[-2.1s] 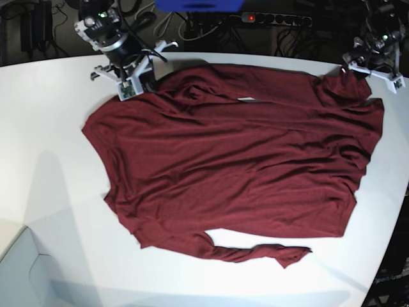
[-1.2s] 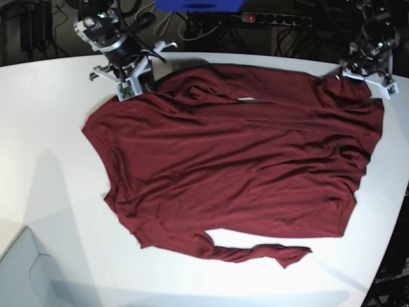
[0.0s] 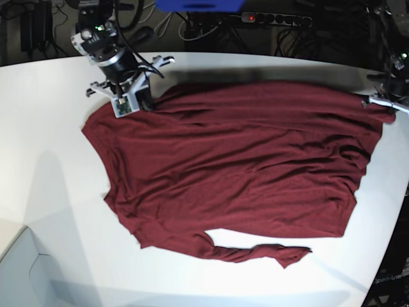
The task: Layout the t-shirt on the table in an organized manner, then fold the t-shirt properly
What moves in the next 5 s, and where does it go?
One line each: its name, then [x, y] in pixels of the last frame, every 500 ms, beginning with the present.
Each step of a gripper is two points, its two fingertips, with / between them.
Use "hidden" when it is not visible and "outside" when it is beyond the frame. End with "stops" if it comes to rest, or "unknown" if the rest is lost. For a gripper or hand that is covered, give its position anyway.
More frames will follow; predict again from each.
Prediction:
dark red long-sleeved t-shirt: [237, 166] [237, 173] [237, 173] [237, 175] [237, 175] [237, 175] [237, 174] [238, 174] [240, 171] [242, 166] [243, 161]
robot's left gripper: [391, 111]/[389, 112] [403, 132]/[400, 133] [399, 131]/[397, 133] [393, 132]/[391, 133] [374, 129]/[372, 131] [388, 120]/[374, 130] [386, 111]/[373, 121] [379, 112]/[377, 114] [386, 109]/[385, 110] [388, 100]/[386, 101] [388, 93]/[386, 94]
robot's right gripper: [152, 109]/[151, 109] [151, 126]/[150, 126] [154, 139]/[153, 139] [158, 154]/[157, 154] [160, 157]/[160, 157] [160, 159]/[159, 159] [160, 158]/[160, 159] [161, 154]/[160, 154] [161, 144]/[160, 144] [154, 127]/[153, 127] [148, 109]/[147, 109]

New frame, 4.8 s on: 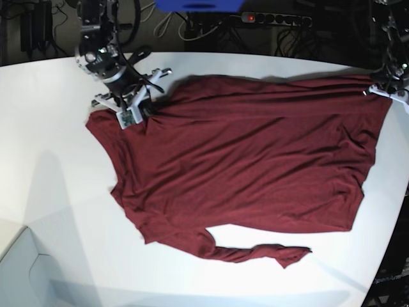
dark red long-sleeved t-shirt: [243, 161] [243, 161] [243, 161] [243, 161] [244, 161] [244, 161] [244, 163] [242, 169] [242, 171] [241, 171] [238, 174]
robot's left gripper: [387, 93]/[385, 93] [389, 100]/[387, 101] [389, 99]/[387, 100] [389, 100]/[387, 101] [389, 100]/[387, 101] [389, 100]/[388, 101] [393, 104]/[391, 105] [398, 122]/[396, 123] [404, 139]/[402, 140] [399, 130]/[398, 131] [388, 149]/[387, 150]
robot's right gripper: [152, 115]/[151, 116] [147, 116]/[147, 116] [151, 126]/[138, 131] [175, 103]/[154, 112] [193, 87]/[172, 97] [203, 83]/[195, 87] [194, 92]/[193, 93] [195, 110]/[194, 110] [195, 112]/[193, 113] [194, 107]/[193, 107] [185, 132]/[184, 133]

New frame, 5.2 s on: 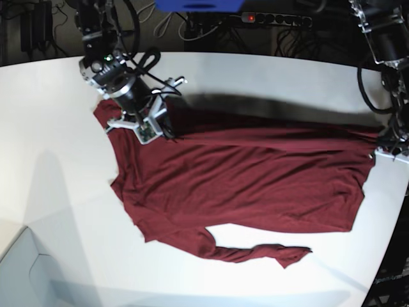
robot's left gripper: [391, 151]/[389, 153] [381, 170]/[380, 171] [385, 176]/[383, 177] [383, 177]/[381, 178] [383, 175]/[375, 180] [394, 181]/[375, 192] [390, 146]/[371, 155] [384, 146]/[365, 154] [378, 150]/[363, 157] [377, 152]/[367, 157] [375, 151]/[374, 152]
robot's right gripper: [172, 137]/[171, 138] [173, 143]/[172, 143] [171, 160]/[170, 161] [170, 161]/[169, 162] [172, 164]/[165, 168] [161, 153]/[142, 163] [151, 131]/[131, 140] [150, 126]/[131, 135] [154, 112]/[132, 122] [148, 102]/[127, 111] [136, 108]/[122, 113]

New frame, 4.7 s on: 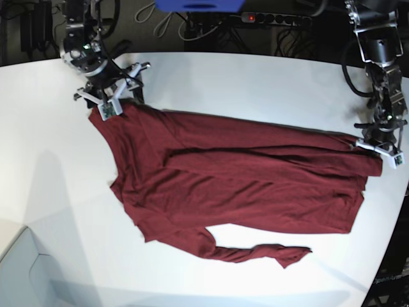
dark red long-sleeved t-shirt: [235, 179] [236, 173] [237, 165] [243, 150] [245, 143] stops
robot's left gripper: [373, 155]/[371, 155] [379, 147]/[377, 148] [379, 134]/[378, 134] [395, 117]/[394, 118] [393, 108]/[392, 108] [397, 107]/[387, 110] [401, 102]/[390, 106] outside [398, 194]/[388, 201] [382, 192]/[371, 197] [373, 186]/[362, 189]
robot's right gripper: [142, 104]/[120, 112] [130, 113]/[127, 113] [134, 89]/[133, 90] [118, 79]/[116, 80] [120, 71]/[119, 72] [120, 71]/[118, 72] [124, 68]/[115, 73] [121, 74]/[99, 82] [94, 91]/[72, 96] [91, 97]/[69, 102] [118, 149]/[96, 156]

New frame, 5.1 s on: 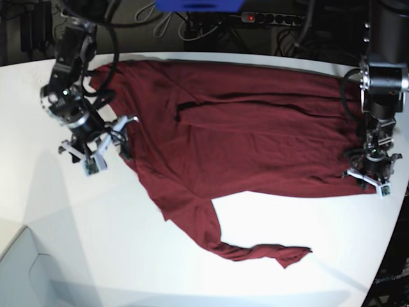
robot's left gripper: [373, 185]/[362, 189] [372, 183]/[361, 187] [373, 181]/[362, 184] [374, 179]/[363, 182] [374, 179]/[363, 183] [370, 187]/[359, 190] [371, 208]/[371, 208] [374, 220]/[374, 220] [374, 220]/[374, 220] [374, 220]/[373, 220] [383, 209]/[360, 215]
robot's right gripper: [129, 160]/[107, 167] [149, 169]/[130, 175] [145, 171]/[144, 171] [128, 161]/[128, 162] [119, 142]/[118, 142] [115, 140]/[114, 140] [116, 145]/[115, 145] [119, 148]/[118, 149] [114, 179]/[113, 179] [121, 151]/[120, 151] [120, 161]/[99, 166]

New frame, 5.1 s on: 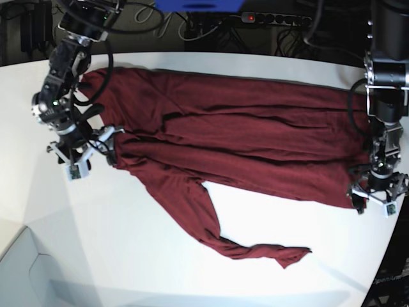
dark red long-sleeved t-shirt: [240, 145] [241, 142] [242, 139] [240, 133] [238, 130] [238, 130] [238, 130] [239, 130] [237, 134] [235, 137] [230, 140]
robot's left gripper: [385, 208]/[360, 215] [360, 180]/[353, 182] [353, 152]/[353, 152] [356, 138]/[356, 138] [376, 150]/[376, 150] [395, 175]/[395, 175] [407, 187]/[394, 199] [396, 181]/[376, 194] [395, 185]/[375, 198] [396, 185]/[375, 198] [381, 188]/[360, 200]
robot's right gripper: [111, 163]/[89, 168] [106, 130]/[103, 131] [118, 110]/[117, 110] [117, 91]/[116, 91] [102, 111]/[101, 111] [123, 157]/[122, 157] [165, 173]/[147, 179] [166, 181]/[149, 185] [144, 200]/[143, 201] [138, 213]/[137, 213] [134, 213]/[133, 213]

